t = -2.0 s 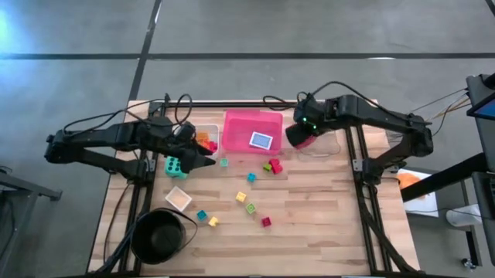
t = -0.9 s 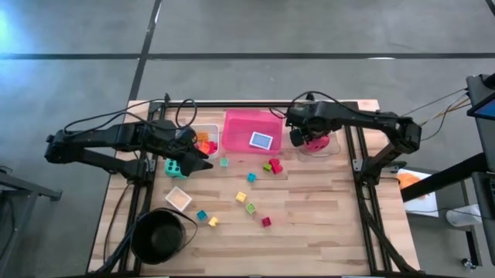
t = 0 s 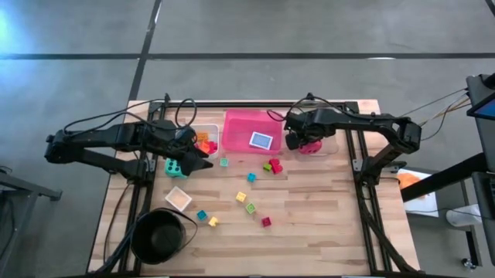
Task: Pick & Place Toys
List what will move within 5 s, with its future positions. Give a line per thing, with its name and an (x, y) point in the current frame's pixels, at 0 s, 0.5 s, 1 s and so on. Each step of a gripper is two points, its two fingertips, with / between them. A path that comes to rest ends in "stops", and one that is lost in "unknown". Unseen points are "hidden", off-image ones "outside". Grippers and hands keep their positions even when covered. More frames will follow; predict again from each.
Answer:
robot's left gripper: (209, 157)/(213, 166) (209, 156)/(213, 165) (209, 156)/(213, 165) (208, 157)/(213, 166) (208, 157)/(213, 166) (208, 156)/(213, 165) (208, 156)/(213, 165) (208, 156)/(213, 165) (208, 156)/(213, 166) (212, 162)/(215, 172) (223, 172)/(225, 185)
robot's right gripper: (304, 140)/(309, 138) (299, 143)/(313, 138) (295, 139)/(309, 135) (301, 136)/(312, 131) (306, 137)/(306, 137) (304, 141)/(304, 141) (299, 136)/(299, 136) (284, 152)/(285, 151) (272, 162)/(281, 156) (275, 192)/(281, 180) (274, 220)/(275, 205)

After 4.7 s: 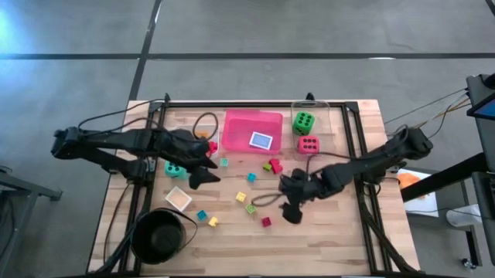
dark red block: (266, 222) hidden hidden hidden hidden (268, 192) (265, 180) (261, 168) (260, 168) (258, 170) (257, 173)
robot's left gripper: (217, 168)/(220, 181) (223, 174)/(224, 187) (220, 174)/(221, 188) (221, 174)/(222, 187) (221, 174)/(223, 186) (229, 170)/(230, 180) (240, 170)/(245, 174) (253, 169)/(258, 173) (257, 169)/(262, 173) (256, 170)/(260, 174) (257, 173)/(258, 174)
robot's right gripper: (279, 207)/(283, 193) (268, 225)/(268, 210) (265, 231)/(264, 216) (267, 230)/(265, 217) (266, 222)/(265, 216) (268, 193)/(269, 186) (267, 169)/(270, 162) (259, 170)/(261, 163) (256, 174)/(258, 167) stops

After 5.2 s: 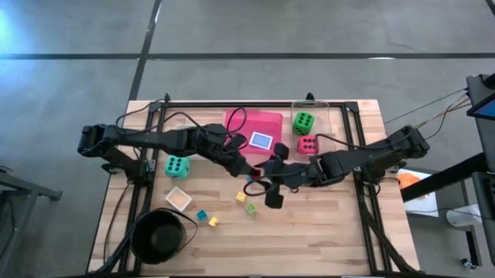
dark red block: (256, 175) (250, 172) (226, 146) hidden hidden hidden hidden hidden hidden (198, 140) (198, 141)
robot's left gripper: (257, 173)/(258, 174) (251, 171)/(252, 173) (228, 143)/(230, 144) (204, 122)/(207, 123) (205, 120)/(208, 122) (196, 126)/(200, 129) (198, 131)/(202, 133) (200, 134)/(204, 136) (200, 136)/(204, 137) stops
robot's right gripper: (253, 179)/(255, 167) (253, 181)/(259, 159) (258, 170)/(266, 149) (264, 166)/(272, 146) (267, 166)/(276, 147) (284, 160)/(291, 142) (284, 166)/(286, 150) (279, 166)/(282, 152) (279, 157)/(280, 140) stops

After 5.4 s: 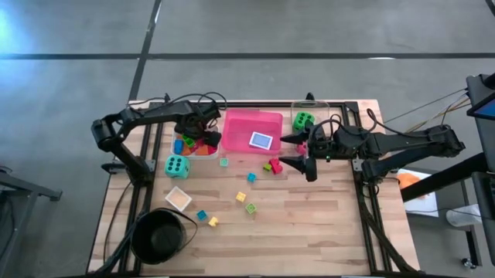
robot's left gripper: (197, 139)/(207, 143) (193, 133)/(207, 140) (184, 143)/(199, 150) (165, 159)/(182, 162) (168, 163)/(185, 165) (169, 163)/(185, 165) (171, 162)/(187, 165) (171, 163)/(186, 168) (169, 164)/(183, 172) stops

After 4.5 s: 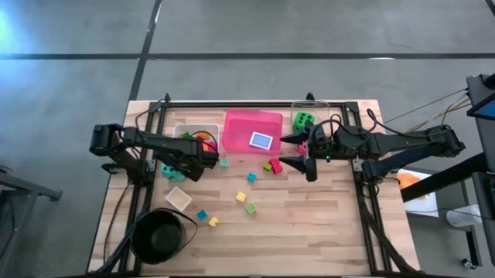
teal die: (174, 169) (175, 170) (182, 168) (193, 163) (207, 159) (222, 156) (237, 152) (237, 155) (237, 155) (237, 154) (240, 155)
robot's left gripper: (171, 166)/(180, 171) (171, 166)/(180, 171) (173, 166)/(180, 170) (183, 161)/(189, 164) (216, 155)/(219, 156) (228, 148)/(229, 149) (228, 149)/(229, 151) (228, 151)/(228, 153) (229, 150)/(228, 152) stops
robot's right gripper: (279, 158)/(280, 140) (279, 158)/(280, 140) (279, 158)/(280, 140) (279, 157)/(280, 139) (272, 159)/(274, 137) (260, 155)/(261, 131) (252, 157)/(249, 134) (245, 160)/(240, 137) (242, 158)/(238, 143) (241, 155)/(239, 148) (243, 156)/(241, 149)

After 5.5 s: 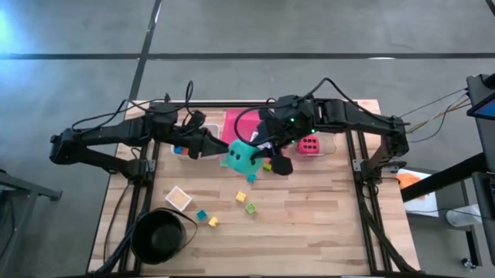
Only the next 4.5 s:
teal die: (244, 157) (262, 141) (290, 121) (307, 117) (312, 119) (312, 120) hidden hidden hidden hidden
robot's left gripper: (229, 146)/(229, 151) (217, 145)/(220, 148) (214, 145)/(218, 149) stops
robot's right gripper: (251, 157)/(250, 150) (267, 140)/(267, 133) (292, 116)/(296, 112) (307, 112)/(311, 109) (310, 118)/(313, 114) (309, 121)/(312, 117) (308, 127)/(311, 123) (306, 129)/(308, 125) (305, 130)/(307, 126) (299, 138)/(308, 123)

